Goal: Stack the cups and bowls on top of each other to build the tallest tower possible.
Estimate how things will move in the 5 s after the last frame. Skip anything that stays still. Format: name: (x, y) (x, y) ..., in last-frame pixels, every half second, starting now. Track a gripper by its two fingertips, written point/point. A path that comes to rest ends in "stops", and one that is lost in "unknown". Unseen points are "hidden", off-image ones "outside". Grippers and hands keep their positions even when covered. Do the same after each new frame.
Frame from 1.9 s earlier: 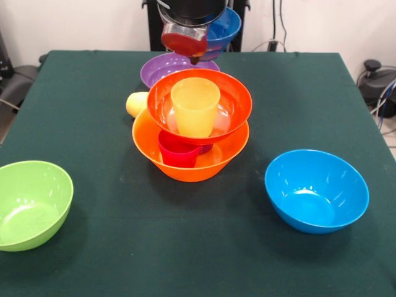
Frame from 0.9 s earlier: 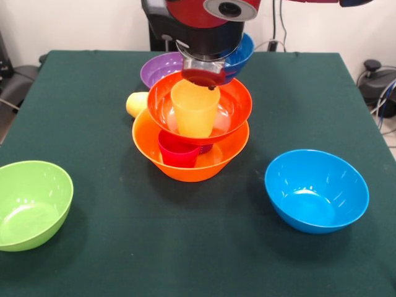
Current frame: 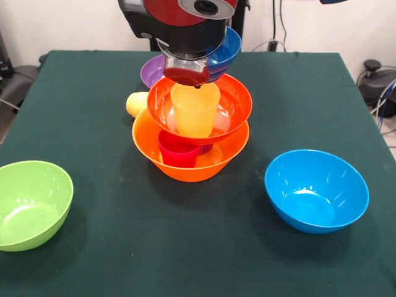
small dark blue ribbed bowl: (204, 53) (208, 55) (213, 57) (211, 59) (204, 59) (202, 59) (205, 61) (209, 64) (209, 66) (200, 69) (190, 72)
robot gripper: (198, 87)/(200, 75) (203, 89)/(205, 78) (208, 91)/(209, 80) (205, 93)/(207, 82) (198, 93)/(200, 82) (196, 94)/(198, 83) (200, 95)/(202, 84) (204, 98)/(206, 87) (204, 100)/(206, 89) (196, 104)/(198, 92) (184, 107)/(187, 96)

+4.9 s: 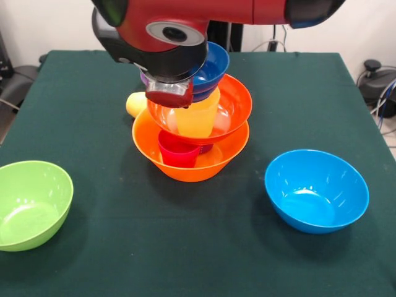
small dark blue ribbed bowl: (191, 71) (188, 74) (190, 86) (195, 88) (197, 88) (199, 86) (202, 84) (199, 81) (194, 78) (190, 75) (186, 72)
robot gripper: (186, 107)/(188, 95) (182, 109)/(185, 98) (184, 120)/(187, 109) (189, 123)/(192, 111) (190, 122)/(193, 111) (193, 119)/(196, 108) (196, 117)/(198, 106) (192, 114)/(195, 103) (187, 111)/(190, 100) (181, 108)/(184, 97) (176, 105)/(180, 94)

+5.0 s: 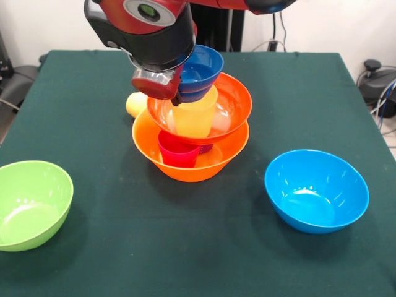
small dark blue ribbed bowl: (186, 72) (186, 70) (195, 67) (205, 65) (207, 65) (206, 65) (199, 64) (184, 63) (175, 63) (180, 63) (182, 63)
translucent yellow cup: (194, 107) (192, 106) (191, 107) (186, 107) stops
robot gripper: (176, 105)/(180, 94) (175, 102)/(180, 92) (185, 99)/(189, 88) (196, 95)/(199, 85) (197, 95)/(201, 85) (196, 95)/(200, 85) (188, 95)/(192, 84) (171, 94)/(176, 83) (162, 93)/(167, 83) (166, 94)/(171, 83) (168, 94)/(173, 84)

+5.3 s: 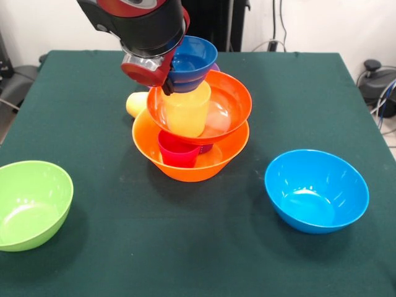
small dark blue ribbed bowl: (182, 63) (182, 63) (185, 64) (188, 64) (189, 64) (189, 64) (191, 65) (194, 69) (184, 79) stops
robot gripper: (168, 94)/(173, 84) (168, 94)/(173, 84) (172, 95)/(176, 84) (176, 95)/(180, 84) (177, 95)/(181, 84) (177, 95)/(181, 84) (178, 96)/(183, 86) (182, 101)/(186, 90) (177, 116)/(190, 83) (177, 123)/(191, 88) (178, 119)/(191, 87)

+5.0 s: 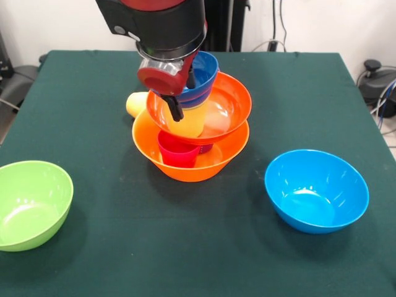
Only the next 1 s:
robot gripper: (178, 119)/(191, 87) (183, 115)/(196, 82) (187, 114)/(199, 81)

